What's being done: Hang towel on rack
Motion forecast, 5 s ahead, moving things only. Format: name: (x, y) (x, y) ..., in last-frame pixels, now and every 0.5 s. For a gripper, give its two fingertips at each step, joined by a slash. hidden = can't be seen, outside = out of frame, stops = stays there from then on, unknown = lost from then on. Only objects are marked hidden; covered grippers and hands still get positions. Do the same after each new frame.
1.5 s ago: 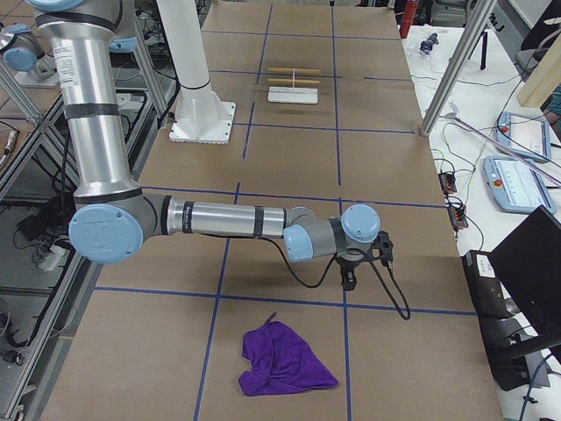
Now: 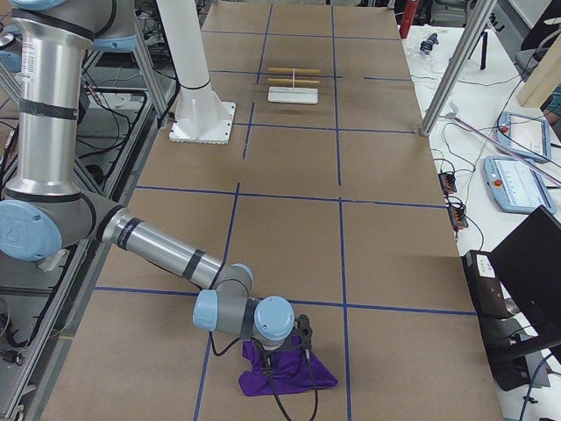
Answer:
purple towel: (282, 363) (282, 363) (282, 363) (286, 363) (315, 302) (346, 238) (351, 164) (343, 128) (333, 112) (324, 97) (319, 91)
robot's left gripper: outside/(326, 4) outside/(327, 4) outside/(327, 4) outside/(327, 4) outside/(329, 4) (343, 3)/(342, 10) (348, 21)/(348, 26) (337, 49)/(340, 52) (331, 66)/(340, 68) (330, 72)/(341, 74) (324, 79)/(332, 81)
robot's right gripper: (264, 332)/(265, 363) (255, 350)/(255, 379) (255, 365)/(255, 379) (261, 375)/(261, 376) (304, 337)/(304, 339) (346, 231)/(346, 233) (359, 134)/(359, 135) (346, 93)/(346, 94) (331, 75)/(331, 76) (321, 68)/(321, 68) (320, 65)/(320, 66)

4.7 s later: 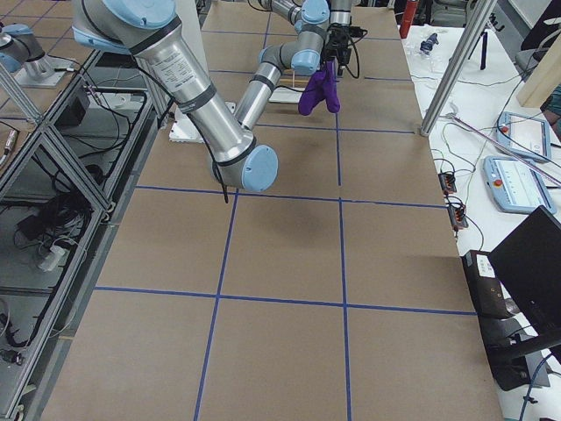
purple towel: (320, 91) (318, 90) (319, 95) (319, 106) (304, 100) (302, 94) (302, 89) stops
robot's left gripper: (328, 74)/(338, 76) (324, 81)/(330, 82) (326, 81)/(326, 81) (320, 74)/(320, 74) (306, 57)/(306, 57) (307, 48)/(307, 48) (308, 52)/(308, 52) (310, 53)/(310, 55) (320, 39)/(317, 44) (332, 12)/(327, 20) (329, 5)/(324, 11)
robot's right gripper: (320, 66)/(320, 67) (320, 64)/(320, 65) (318, 65)/(318, 66) (315, 67)/(314, 82) (322, 75)/(320, 98) (325, 87)/(324, 108) (326, 90)/(325, 111) (328, 103)/(327, 125) (335, 152)/(334, 174) (335, 231)/(337, 257) (326, 279)/(329, 309)

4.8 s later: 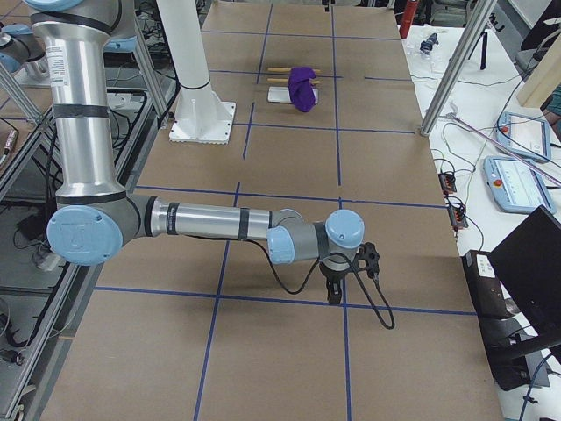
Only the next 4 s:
robot's left gripper: (330, 4)/(325, 11) (327, 2)/(324, 8) outside outside outside outside/(314, 1) outside outside outside
robot's right gripper: (327, 271)/(331, 300) (326, 280)/(330, 311) (328, 276)/(332, 307) (330, 273)/(335, 304) (329, 275)/(333, 306) (329, 275)/(334, 305) (329, 275)/(334, 306) (331, 273)/(336, 304) (338, 260)/(345, 291)

